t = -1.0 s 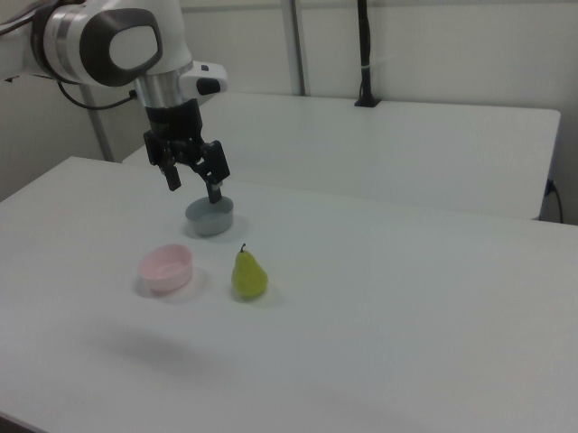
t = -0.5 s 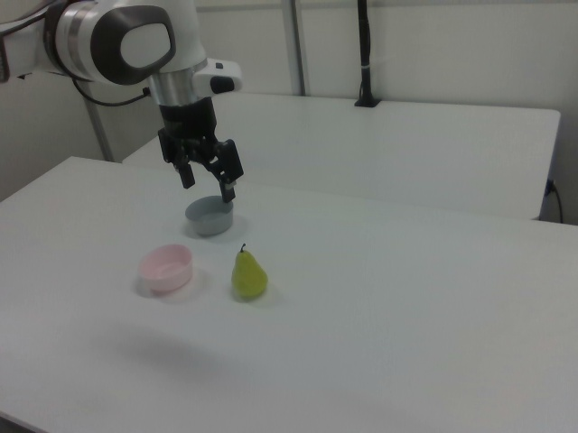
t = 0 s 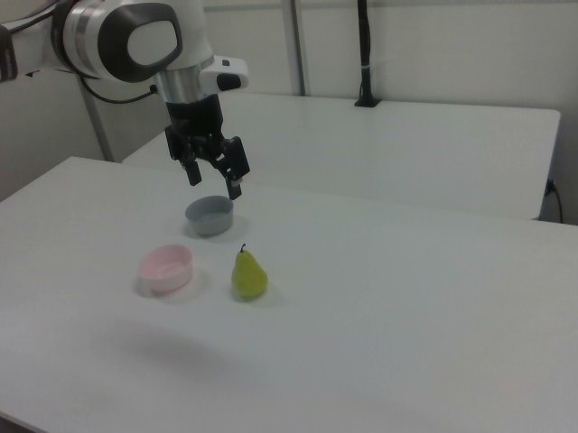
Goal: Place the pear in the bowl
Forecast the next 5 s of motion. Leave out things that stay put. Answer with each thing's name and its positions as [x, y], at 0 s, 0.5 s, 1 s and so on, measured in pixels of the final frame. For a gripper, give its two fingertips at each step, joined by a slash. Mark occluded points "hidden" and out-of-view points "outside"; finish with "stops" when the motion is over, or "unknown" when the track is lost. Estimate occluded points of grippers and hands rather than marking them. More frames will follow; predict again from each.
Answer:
green pear: [249, 275] [249, 275] [249, 275] [249, 275] [249, 275] [249, 275] [249, 275] [245, 270] [225, 240] [205, 211] [179, 196]
gripper: [235, 196]/[199, 184] [236, 197]/[200, 185] [244, 200]/[205, 191] [251, 225]/[213, 221] [256, 255]/[219, 253] [267, 275]/[229, 275] [265, 276]/[233, 277] [264, 276]/[234, 276] [258, 237]/[227, 237] [251, 201]/[219, 200] [184, 193]/[154, 193]

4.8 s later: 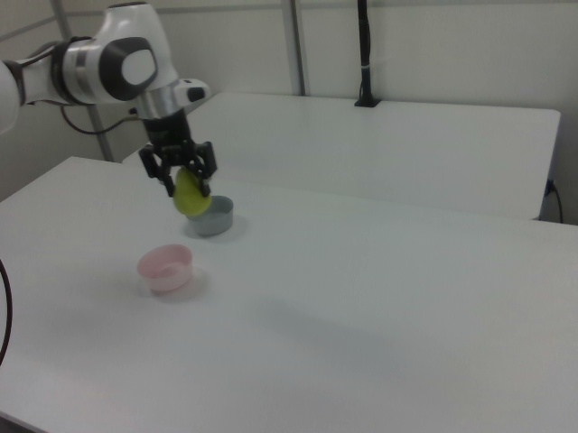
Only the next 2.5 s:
green pear: [191, 192] [156, 203] [156, 228] [161, 249] [165, 258] [165, 258]
gripper: [205, 195]/[174, 195] [168, 203]/[138, 204] [168, 231]/[139, 232] [176, 255]/[148, 256] [180, 252]/[146, 253] [177, 210]/[143, 207]

